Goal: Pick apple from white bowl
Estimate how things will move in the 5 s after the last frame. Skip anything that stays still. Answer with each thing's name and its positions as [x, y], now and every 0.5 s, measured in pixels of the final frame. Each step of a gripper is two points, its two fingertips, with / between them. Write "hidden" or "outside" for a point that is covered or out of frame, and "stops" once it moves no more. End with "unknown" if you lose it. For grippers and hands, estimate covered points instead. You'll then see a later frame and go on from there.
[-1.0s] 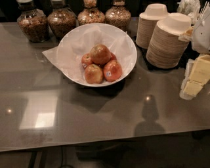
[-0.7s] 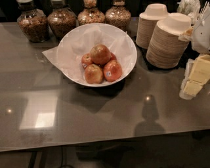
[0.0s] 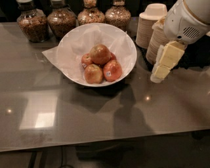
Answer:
robot gripper: [155, 80]/[153, 27] [153, 80]/[152, 27] [140, 75]/[142, 25] [126, 70]/[130, 23] [118, 67]/[122, 25] [110, 66]/[113, 28] [100, 68]/[102, 36] [98, 70]/[100, 39] [96, 72]/[98, 42] [95, 67]/[95, 47] [94, 63]/[94, 49]

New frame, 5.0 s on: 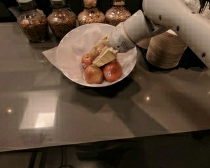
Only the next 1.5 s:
red-green apple: [100, 54] [99, 53] [99, 52] [98, 42]
robot gripper: [94, 63]/[94, 49] [93, 63]/[94, 47] [93, 62]/[94, 46] [93, 54]/[94, 34]

